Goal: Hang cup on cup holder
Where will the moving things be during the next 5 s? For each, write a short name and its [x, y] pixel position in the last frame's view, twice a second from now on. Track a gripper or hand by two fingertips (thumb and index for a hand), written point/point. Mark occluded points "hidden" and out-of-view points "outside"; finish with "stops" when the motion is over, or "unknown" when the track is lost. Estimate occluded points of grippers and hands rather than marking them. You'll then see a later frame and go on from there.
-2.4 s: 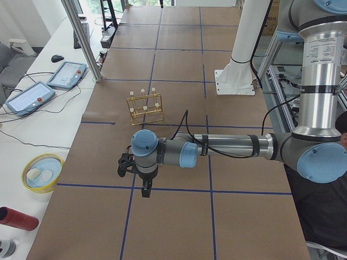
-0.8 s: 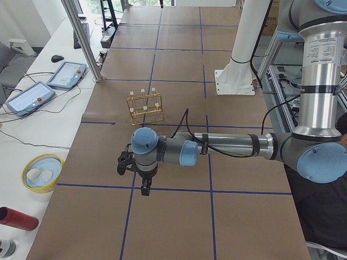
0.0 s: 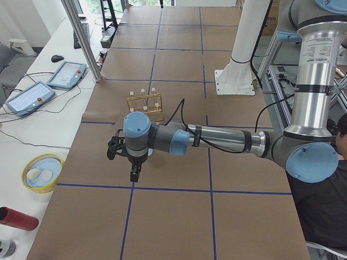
robot's left gripper: [136, 179]/[140, 160] [131, 168]/[134, 150] [130, 150]/[133, 133] [132, 138]/[136, 123] [142, 137]/[143, 122] [150, 142]/[149, 127] [154, 147]/[152, 133] [154, 150]/[152, 136] [153, 150]/[152, 137] [153, 153]/[152, 140] [153, 156]/[151, 143]

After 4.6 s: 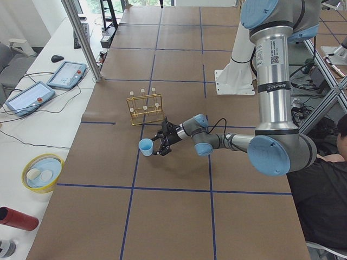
light blue cup: [146, 147] [146, 147] [146, 147] [145, 147] [144, 147] [143, 147] [142, 146] [141, 144] [139, 135] [137, 121] [139, 113]
robot's left gripper: [153, 154]/[152, 141] [152, 157]/[151, 144] [148, 154]/[147, 141] [145, 155]/[144, 142] [142, 158]/[141, 145] [143, 159]/[142, 146] [143, 158]/[141, 147] [140, 156]/[140, 146] [138, 146]/[137, 137] [134, 131]/[136, 122] [135, 121]/[139, 114]

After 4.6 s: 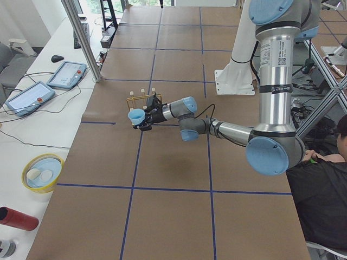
light blue cup: [137, 117] [140, 111] [143, 106] [145, 104] [145, 104] [146, 103] [147, 102] [149, 102] [152, 103] stops
person's hand: [305, 153]/[302, 160] outside outside outside outside outside [313, 154]/[311, 158] [311, 154]/[308, 158] [307, 153]/[305, 159] [304, 152]/[302, 158] [302, 151]/[300, 156]
robot's left gripper: [134, 127]/[136, 119] [135, 119]/[140, 113] [136, 111]/[142, 110] [139, 110]/[146, 110] [136, 106]/[143, 111] [136, 99]/[141, 109] [138, 96]/[141, 108] [141, 97]/[143, 110] [145, 98]/[147, 110] stops

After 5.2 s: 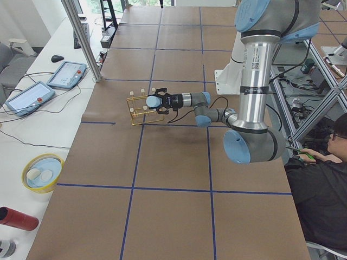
light blue cup: [154, 102] [155, 102] [156, 103] [158, 103] [158, 103] [158, 103] [158, 106] [157, 109] stops
person's hand: [300, 151]/[299, 156] [301, 150]/[299, 155] [301, 150]/[299, 155] [300, 151]/[299, 156] [300, 151]/[299, 156] [300, 151]/[298, 156] [300, 151]/[298, 156] [300, 151]/[299, 156] [302, 152]/[300, 157] [306, 152]/[304, 158] [310, 153]/[307, 159]
robot's left gripper: [147, 97]/[148, 108] [149, 98]/[150, 109] [149, 98]/[150, 109] [152, 98]/[153, 109] [152, 99]/[153, 109] [152, 99]/[153, 109] [153, 97]/[154, 112] [153, 96]/[154, 111] [154, 93]/[155, 109] [156, 99]/[156, 114] [156, 108]/[157, 113]

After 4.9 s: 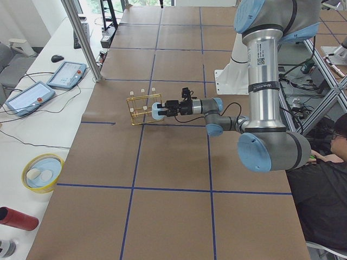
robot's left gripper: [156, 107]/[157, 113] [156, 115]/[158, 108] [160, 125]/[161, 112] [167, 132]/[168, 118] [163, 139]/[167, 126] [138, 156]/[147, 142] [130, 187]/[141, 170] [141, 199]/[148, 178] [144, 196]/[147, 175] [138, 193]/[143, 172] [138, 193]/[143, 172]

